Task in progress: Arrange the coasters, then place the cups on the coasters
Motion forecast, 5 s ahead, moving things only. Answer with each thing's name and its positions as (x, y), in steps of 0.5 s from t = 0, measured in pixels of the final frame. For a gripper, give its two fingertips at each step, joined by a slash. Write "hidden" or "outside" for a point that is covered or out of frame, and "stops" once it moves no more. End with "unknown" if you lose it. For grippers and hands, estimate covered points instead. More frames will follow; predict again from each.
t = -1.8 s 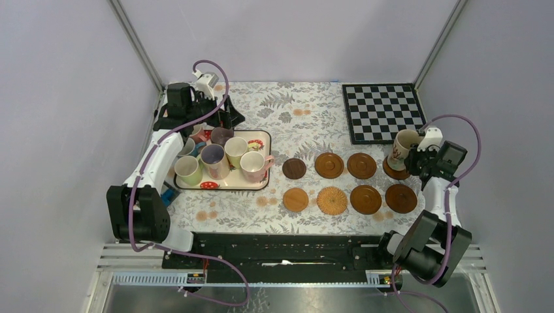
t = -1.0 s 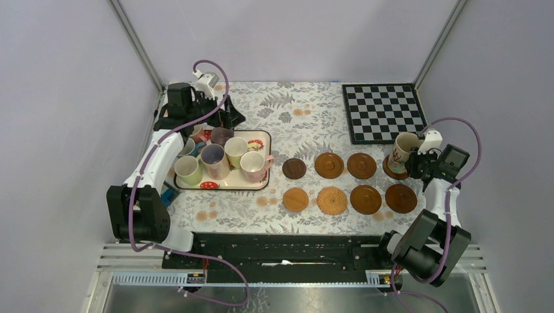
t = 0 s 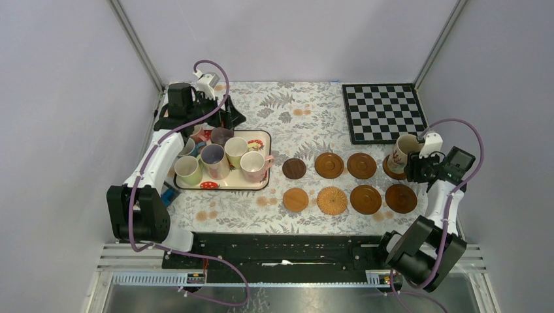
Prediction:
robot's left gripper: (228, 114)/(246, 118) (229, 117)/(247, 121) (230, 120)/(247, 124) (230, 120)/(247, 124) (230, 120)/(247, 124) (230, 121)/(247, 125) (228, 117)/(246, 119) (199, 121)/(219, 122) (207, 134)/(226, 140) (222, 128)/(237, 135) (200, 124)/(217, 125)
robot's right gripper: (405, 169)/(417, 167) (409, 167)/(420, 165) (412, 167)/(423, 164) (416, 169)/(426, 165) (414, 172)/(433, 165) (420, 161)/(442, 151) (389, 117)/(408, 105) (332, 111)/(345, 96) (318, 119)/(330, 105) (295, 130)/(302, 116) (274, 156)/(272, 140)

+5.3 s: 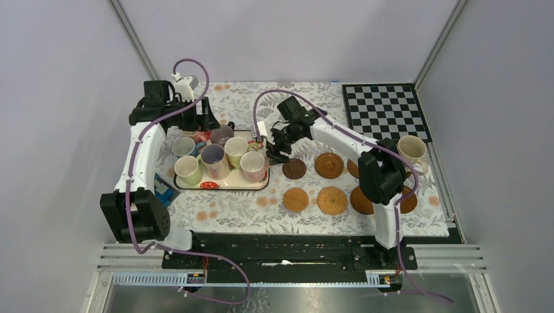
pale pink mug: (255, 166) (254, 167) (254, 168) (262, 160) (292, 145) (336, 140) (358, 152) (366, 154) stops
robot's left gripper: (202, 124)/(220, 125) (202, 125)/(220, 126) (201, 126)/(219, 126) (201, 124)/(221, 124) (202, 121)/(222, 122) (215, 121)/(234, 124) (222, 119)/(240, 122) (224, 114)/(242, 118) stops
robot's right gripper: (270, 165)/(267, 149) (268, 174)/(264, 162) (265, 169)/(265, 166) (269, 168)/(269, 165) (303, 148)/(304, 145) (344, 154)/(347, 152) (367, 168)/(371, 167) stops

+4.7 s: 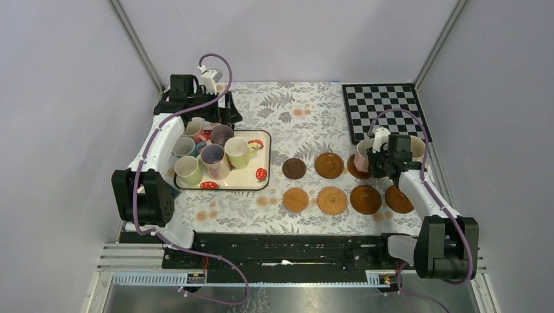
robot's left gripper: (224, 114)/(242, 118) (224, 114)/(242, 118) (224, 114)/(242, 118) (224, 112)/(242, 116) (225, 113)/(243, 116) (226, 113)/(244, 116) (227, 114)/(244, 117) (225, 114)/(242, 115) (197, 113)/(217, 109) (188, 118)/(209, 115) (184, 120)/(206, 115)
robot's right gripper: (369, 169)/(373, 168) (368, 170)/(376, 168) (367, 176)/(378, 172) (371, 175)/(383, 171) (375, 175)/(387, 171) (376, 172)/(389, 168) (371, 166)/(390, 157) (355, 120)/(371, 107) (288, 114)/(293, 96) (263, 149)/(262, 131) (250, 158)/(248, 145)

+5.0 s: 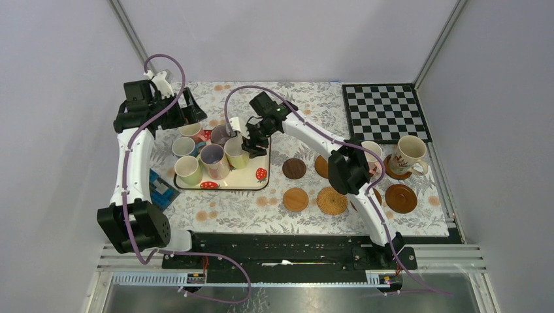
yellow-green mug: (238, 152) (238, 154) (239, 153) (247, 149) (272, 143) (302, 146) (332, 149) (333, 154) stops
robot's left gripper: (184, 120)/(206, 115) (182, 119)/(204, 113) (184, 120)/(205, 114) (187, 121)/(207, 114) (189, 121)/(208, 114) (193, 121)/(210, 114) (198, 122)/(214, 113) stops
robot's right gripper: (250, 158)/(248, 145) (251, 158)/(249, 151) (251, 159)/(251, 155) (259, 158)/(260, 155) (282, 146)/(284, 143) (319, 155)/(322, 152) (338, 162)/(341, 160) (338, 166)/(341, 165) stops

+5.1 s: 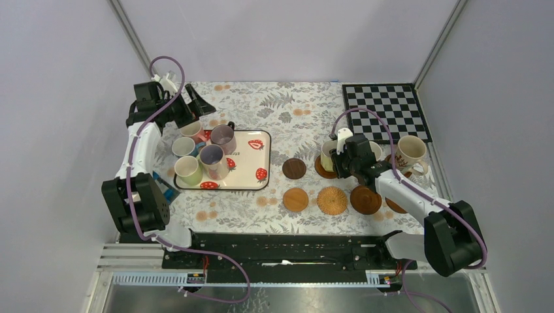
mauve mug with black handle: (223, 138) (223, 138) (223, 138) (223, 138) (223, 138) (223, 138) (223, 138) (223, 138) (223, 138) (226, 141) (232, 149)
robot's left gripper: (199, 118)/(215, 108) (199, 118)/(215, 109) (199, 118)/(215, 109) (199, 118)/(215, 109) (199, 118)/(215, 108) (200, 118)/(216, 108) (196, 118)/(214, 112) (190, 103)/(211, 103) (223, 115)/(239, 121) (226, 120)/(238, 126) (236, 131)/(241, 134)
robot's right gripper: (334, 168)/(340, 165) (334, 169)/(342, 165) (335, 171)/(345, 165) (337, 172)/(345, 166) (335, 174)/(347, 164) (331, 169)/(349, 151) (306, 133)/(320, 115) (285, 124)/(294, 108) (296, 128)/(307, 112) (308, 121)/(321, 107) (310, 123)/(324, 110)

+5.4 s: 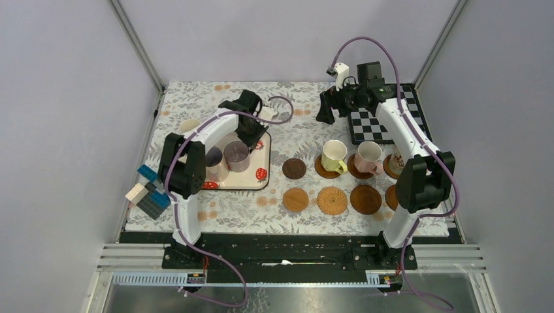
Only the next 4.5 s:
mauve mug with black handle: (237, 156) (240, 158) (242, 161) (242, 161) (242, 161) (242, 163) (243, 163) (243, 162) (260, 151) (290, 156)
robot's left gripper: (252, 146)/(254, 148) (260, 150)/(265, 159) (242, 113)/(258, 127) (199, 102)/(222, 105) (188, 105)/(211, 105) (186, 104)/(209, 104) (187, 107)/(210, 106) (189, 107)/(211, 106) (193, 106)/(214, 104) (196, 106)/(217, 104)
robot's right gripper: (317, 119)/(331, 107) (317, 119)/(332, 107) (307, 119)/(319, 105) (271, 150)/(274, 130) (258, 165)/(256, 144) (259, 171)/(255, 158) (258, 169)/(256, 160) (256, 164)/(256, 161) (272, 158)/(273, 154) (302, 165)/(305, 162)

